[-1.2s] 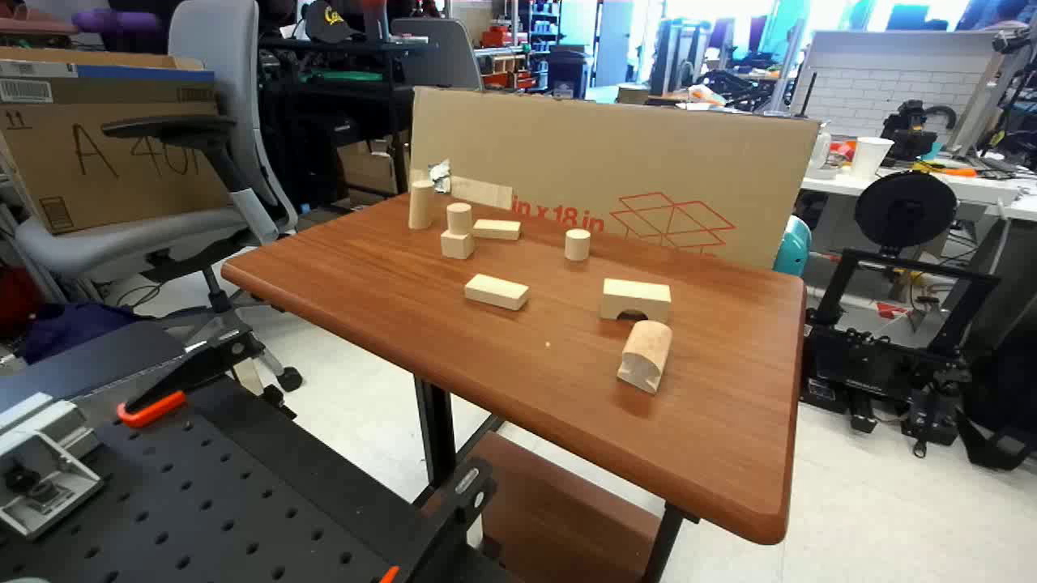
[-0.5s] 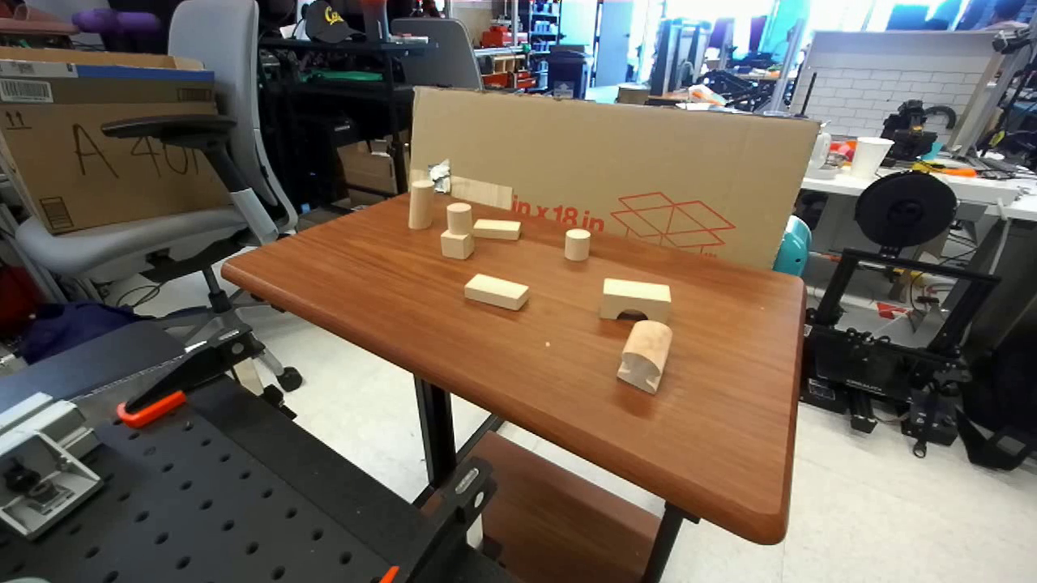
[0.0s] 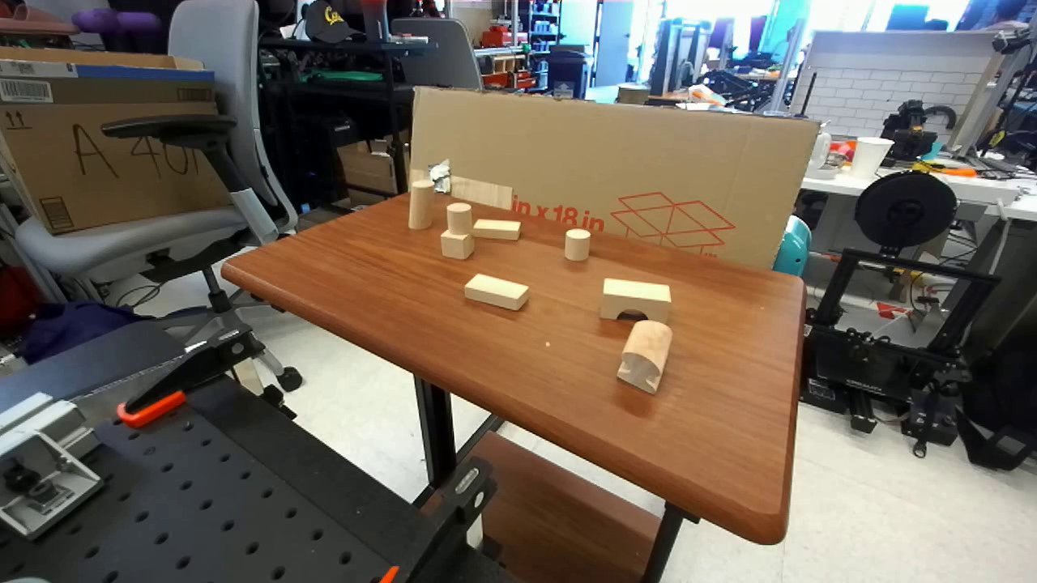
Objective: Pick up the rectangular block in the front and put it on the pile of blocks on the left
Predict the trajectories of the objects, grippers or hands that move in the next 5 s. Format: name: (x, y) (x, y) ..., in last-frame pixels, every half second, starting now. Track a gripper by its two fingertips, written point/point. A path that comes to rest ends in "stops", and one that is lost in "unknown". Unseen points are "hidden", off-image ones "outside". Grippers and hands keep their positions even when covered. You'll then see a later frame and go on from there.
rectangular wooden block: (496, 291) (496, 291) (496, 291) (496, 291) (496, 291) (496, 291) (499, 290) (479, 237) (454, 185) (450, 171) (449, 187)
gripper: outside (327, 17)/(243, 6) (432, 162)/(341, 151) (496, 237)/(413, 221) (535, 277)/(458, 259) (538, 299)/(467, 281) (530, 299)/(479, 287) (513, 250)/(461, 239) (484, 191)/(435, 186) (481, 176)/(433, 172) (479, 195)/(433, 189)

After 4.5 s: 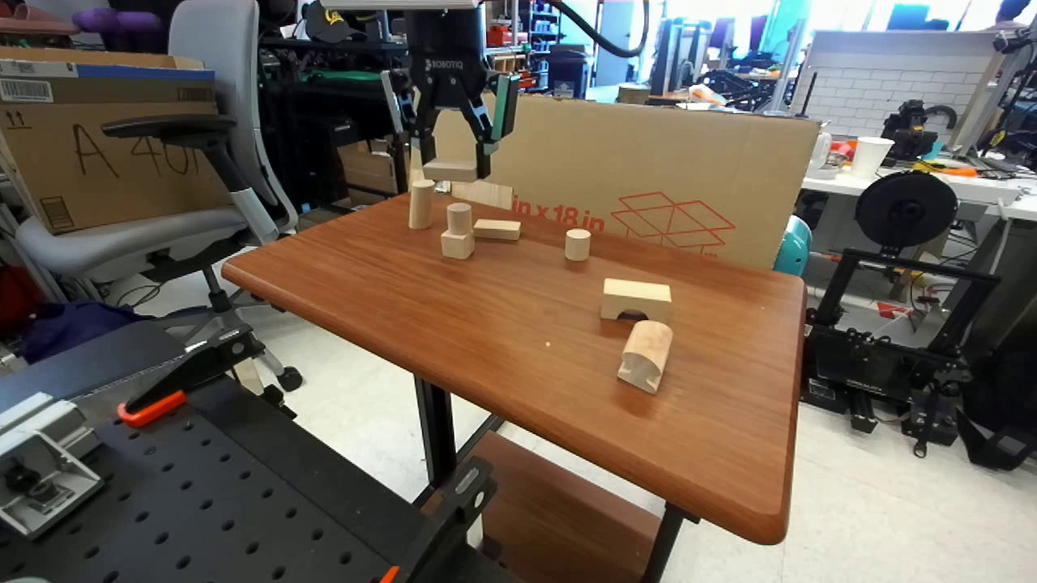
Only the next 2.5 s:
rectangular wooden block: (450, 170) (449, 188) (450, 192) (450, 196) stops
gripper: (482, 177)/(434, 172) (479, 196)/(433, 190) (475, 205)/(430, 199) (478, 205)/(433, 199) (484, 204)/(435, 198) (487, 188)/(421, 181)

